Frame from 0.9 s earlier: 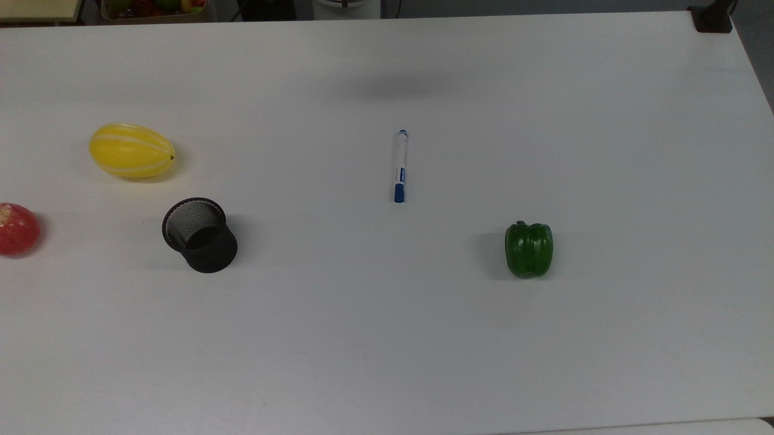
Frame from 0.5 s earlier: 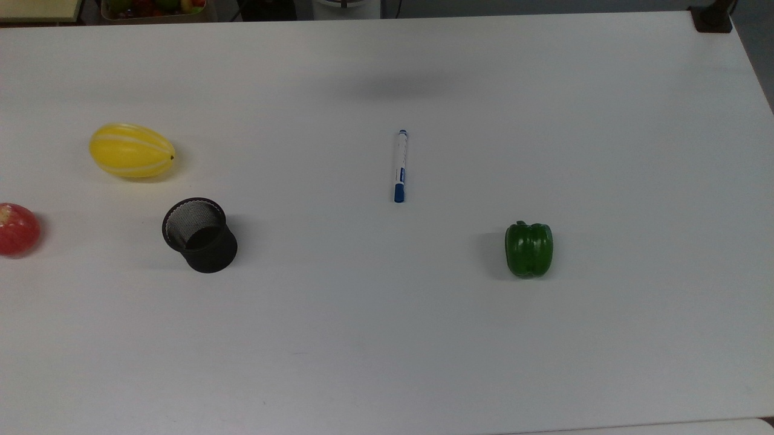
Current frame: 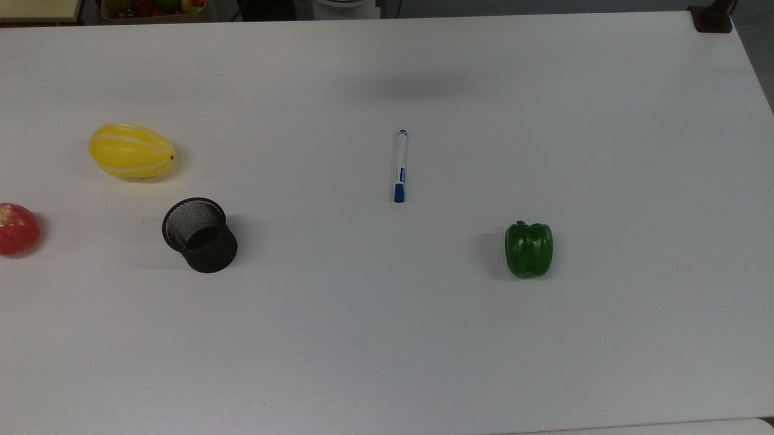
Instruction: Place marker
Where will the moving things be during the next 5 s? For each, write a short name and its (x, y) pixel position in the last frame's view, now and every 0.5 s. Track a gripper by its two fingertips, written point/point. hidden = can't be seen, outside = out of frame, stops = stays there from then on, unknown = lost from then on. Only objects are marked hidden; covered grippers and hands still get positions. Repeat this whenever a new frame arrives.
white marker with blue cap: (400, 166) (400, 166) (400, 166) (400, 166) (400, 166) (400, 166) (400, 166) (400, 166) (401, 166) (401, 159) (391, 110)
gripper: outside/(373, 2) (343, 6)/(410, 7) (351, 70)/(412, 71) (356, 122)/(411, 122) (362, 150)/(414, 152) (368, 170)/(417, 173) (379, 177)/(417, 178) (393, 180)/(407, 180) (396, 180)/(405, 180) (395, 176)/(404, 177) (382, 123)/(393, 123)

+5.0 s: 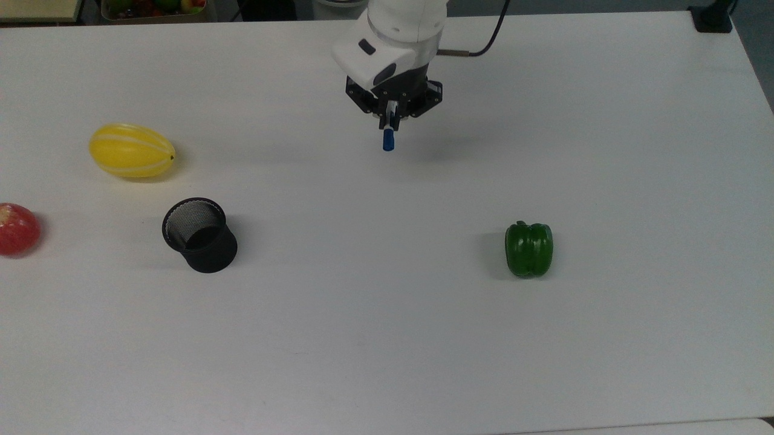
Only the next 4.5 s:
white marker with blue cap: (392, 110) (347, 95) (258, 101) (201, 134) (176, 184) (184, 217) (192, 231) (197, 237) stops
gripper: (382, 124)/(393, 124) (342, 109)/(353, 110) (230, 108)/(241, 110) (178, 148)/(190, 150) (147, 203)/(160, 206) (158, 239)/(170, 242) (170, 249)/(183, 252) (158, 243)/(202, 252) (155, 237)/(218, 249) (226, 208)/(295, 213)

